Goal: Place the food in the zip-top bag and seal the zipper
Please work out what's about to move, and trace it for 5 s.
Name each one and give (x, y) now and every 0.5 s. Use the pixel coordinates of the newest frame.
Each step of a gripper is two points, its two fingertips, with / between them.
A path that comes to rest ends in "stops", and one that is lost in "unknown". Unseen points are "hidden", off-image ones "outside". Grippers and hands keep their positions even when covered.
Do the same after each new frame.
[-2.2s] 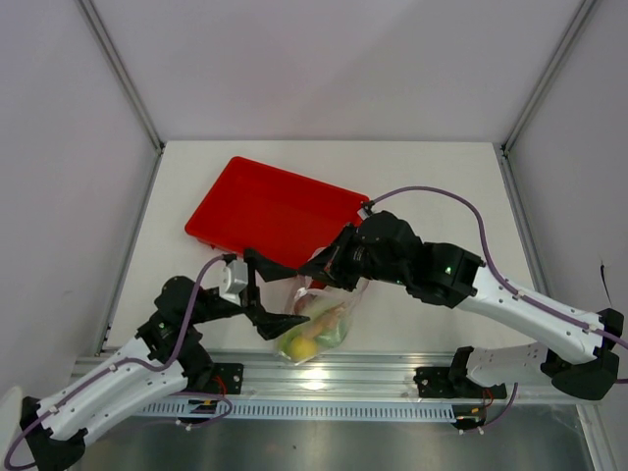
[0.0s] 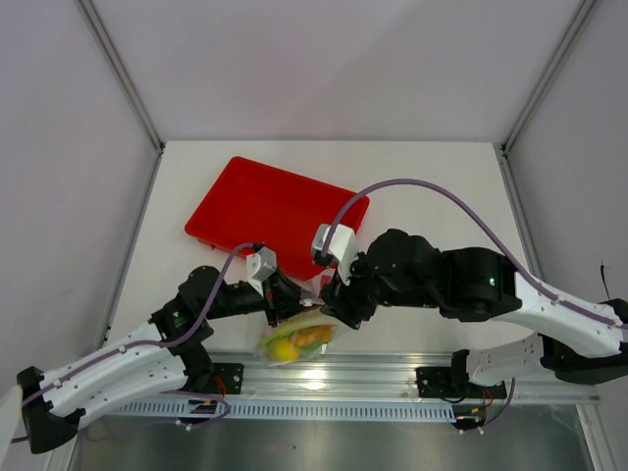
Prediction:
clear zip-top bag with toy food: (299, 328) (301, 326) (302, 325) (304, 323) (306, 322) (307, 320) (309, 319) (310, 317) (312, 315) stops
robot's left gripper: (322, 300)/(322, 300) (324, 302)/(324, 302) (323, 305)/(323, 305) (322, 308)/(322, 308) (305, 286)/(307, 322) (323, 293)/(324, 294) (319, 298)/(319, 298) (318, 285)/(322, 320) (325, 287)/(328, 299) (317, 287)/(317, 287) (312, 278)/(312, 278)
robot's right gripper: (321, 308)/(331, 283) (302, 313)/(305, 293) (305, 309)/(306, 297) (308, 302)/(308, 302) (316, 286)/(316, 286) (305, 293)/(306, 293) (317, 288)/(317, 287) (319, 287)/(319, 287) (309, 288)/(309, 288) (308, 283)/(308, 282) (313, 277)/(314, 276)

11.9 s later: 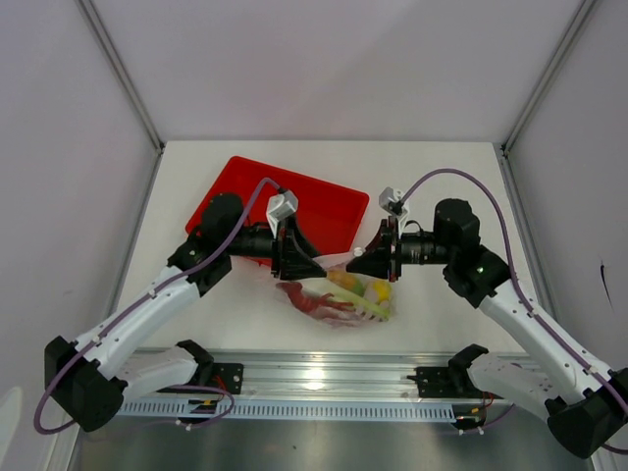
robot's left gripper: (327, 261)/(327, 272) (345, 233)/(347, 254) (351, 243)/(353, 257) (354, 253)/(355, 257) (354, 249)/(355, 256) (354, 255)/(354, 256) (354, 253)/(354, 260) (353, 255)/(354, 256) (354, 252)/(354, 253) (350, 252)/(350, 252) (349, 257)/(349, 257)
robot's right gripper: (346, 267)/(346, 267) (340, 266)/(340, 266) (338, 265)/(338, 265) (340, 264)/(340, 264) (339, 267)/(339, 267) (339, 267)/(339, 267) (340, 267)/(340, 267) (340, 267)/(340, 267) (347, 259)/(347, 259) (344, 257)/(347, 254) (338, 271)/(339, 267)

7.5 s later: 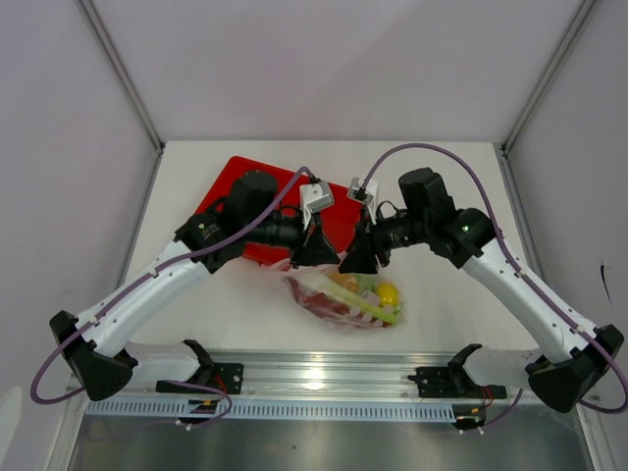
clear zip-top bag with toy food: (343, 293) (342, 294) (341, 294) (341, 294) (341, 293) (339, 295) (336, 297) (334, 298) (333, 299) (327, 297) (321, 295)
robot's left gripper: (340, 259)/(340, 259) (338, 262)/(338, 263) (335, 258)/(335, 259) (336, 248)/(336, 249) (330, 263)/(330, 264) (329, 266)/(330, 266) (330, 263)/(330, 264) (330, 264)/(331, 265) (330, 262)/(330, 263) (330, 258)/(330, 259) (323, 245)/(324, 248)
robot's right gripper: (340, 269)/(343, 258) (334, 275)/(335, 271) (331, 270)/(331, 270) (337, 246)/(337, 246) (344, 230)/(345, 230) (339, 263)/(350, 238) (331, 293)/(336, 267) (311, 294)/(313, 272) (309, 293)/(309, 275) (308, 278)/(308, 278) (302, 267)/(302, 267)

